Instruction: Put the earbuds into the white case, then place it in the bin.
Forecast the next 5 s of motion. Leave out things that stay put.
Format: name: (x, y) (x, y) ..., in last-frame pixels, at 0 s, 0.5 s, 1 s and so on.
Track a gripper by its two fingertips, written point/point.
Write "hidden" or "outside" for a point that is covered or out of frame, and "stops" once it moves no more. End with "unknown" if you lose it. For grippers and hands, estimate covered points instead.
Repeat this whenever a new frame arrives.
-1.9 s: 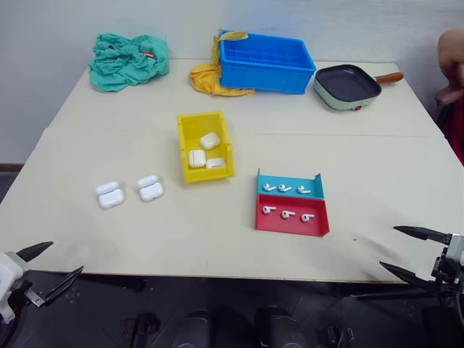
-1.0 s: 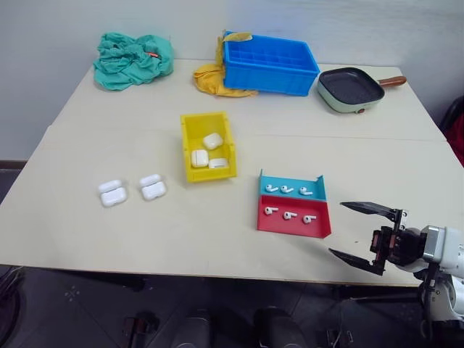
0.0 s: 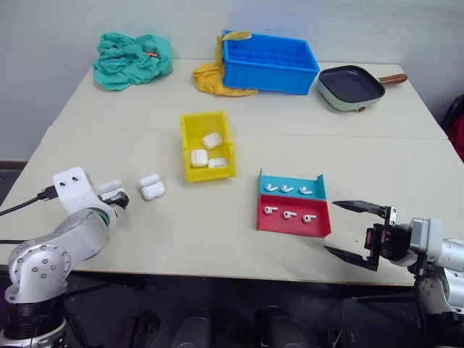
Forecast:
white earbud charging case: (112, 193) (112, 193) (112, 193) (113, 192) (151, 153) (233, 185) (247, 207) (247, 215) (247, 218) (244, 219) (242, 218)
left gripper: (93, 199)/(126, 196) (96, 198)/(131, 193) (99, 197)/(135, 191) (102, 197)/(131, 191) (141, 151)/(168, 163) (227, 175)/(245, 205) (243, 194)/(258, 228) (242, 202)/(258, 235) (242, 206)/(258, 239) (240, 206)/(255, 239) (238, 205)/(253, 238)
right gripper: (332, 202)/(323, 246) (333, 202)/(323, 246) (334, 202)/(322, 246) (334, 201)/(321, 244) (354, 202)/(341, 244) (399, 248)/(383, 282) (361, 222)/(353, 257) (323, 203)/(321, 232) (311, 206)/(311, 229) (311, 211)/(311, 229) (313, 214)/(313, 227)

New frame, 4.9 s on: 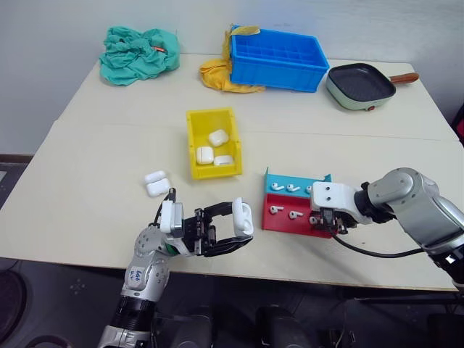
white earbud charging case: (242, 218) (242, 218) (241, 216) (248, 196) (254, 173) (254, 170) (241, 178) (228, 187) (220, 190) (224, 190) (227, 189)
white earbud: (315, 220) (317, 221) (317, 221) (309, 205) (274, 152) (265, 155) (249, 167) (233, 178) (225, 183) (228, 183) (231, 183)
left gripper: (238, 205)/(253, 238) (237, 205)/(252, 238) (237, 204)/(252, 236) (243, 186)/(260, 218) (247, 168)/(266, 199) (246, 166)/(266, 198) (234, 173)/(252, 203) (222, 179)/(239, 207) (215, 183)/(232, 209) (219, 182)/(236, 208) (222, 182)/(239, 208)
right gripper: (312, 214)/(312, 228) (314, 216)/(314, 226) (312, 217)/(314, 226) (302, 198)/(302, 211) (269, 141)/(264, 156) (261, 144)/(256, 160) (324, 176)/(310, 195) (386, 207)/(365, 230) (415, 222)/(390, 245) (361, 198)/(348, 218) (307, 175)/(307, 191)

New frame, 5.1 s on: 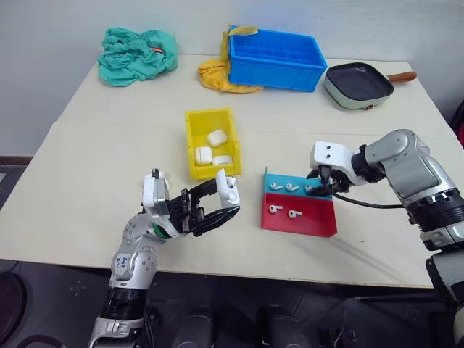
white earbud charging case: (227, 189) (227, 190) (228, 190) (228, 185) (235, 168) (238, 165) (239, 167) (239, 167) (237, 192) (253, 203) (240, 185)
white earbud: (231, 182) (231, 183) (231, 183) (231, 178) (239, 161) (243, 157) (244, 159) (243, 159) (242, 185) hidden hidden
white earbud: (311, 190) (309, 189) (307, 184) (304, 162) (278, 143) (253, 158) (247, 164) (246, 171) (243, 198) hidden hidden
left gripper: (222, 182)/(240, 207) (222, 183)/(240, 209) (223, 183)/(240, 209) (223, 178)/(241, 204) (228, 163)/(250, 190) (231, 159)/(254, 186) (232, 161)/(255, 187) (232, 161)/(254, 188) (233, 182)/(247, 210) (248, 189)/(258, 218) (234, 174)/(248, 198)
right gripper: (306, 178)/(306, 194) (305, 181)/(305, 192) (304, 179)/(304, 187) (300, 157)/(299, 168) (276, 138)/(270, 151) (251, 151)/(245, 165) (247, 158)/(241, 171) (246, 161)/(244, 183) (300, 186)/(299, 197) (261, 183)/(260, 188) (296, 190)/(293, 199)

